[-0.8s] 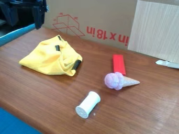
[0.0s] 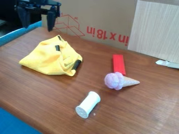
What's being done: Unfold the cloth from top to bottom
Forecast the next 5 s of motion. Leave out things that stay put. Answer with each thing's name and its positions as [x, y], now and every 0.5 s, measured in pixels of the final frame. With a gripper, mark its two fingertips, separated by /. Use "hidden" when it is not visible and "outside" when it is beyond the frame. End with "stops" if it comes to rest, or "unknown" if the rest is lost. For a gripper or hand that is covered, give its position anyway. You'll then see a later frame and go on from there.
yellow cloth: [52, 57] [52, 57] [52, 57] [52, 57] [52, 57] [52, 57] [52, 57] [52, 57] [50, 58] [48, 60] [44, 67]
black robot gripper: [26, 28]/[50, 31] [34, 32]/[57, 35] [42, 36]/[64, 39] [47, 41]/[67, 43] [47, 44]/[66, 47] [45, 47]/[63, 50] [47, 50]/[58, 52] [50, 51]/[54, 52] [41, 53]/[43, 53] [29, 58]/[31, 59] [16, 77]/[19, 78]

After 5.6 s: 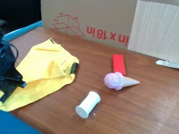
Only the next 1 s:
yellow cloth: [39, 74] [38, 77] [37, 78]
black robot gripper: [1, 99]/[4, 101] [1, 110]/[5, 113] [0, 112]/[4, 118]

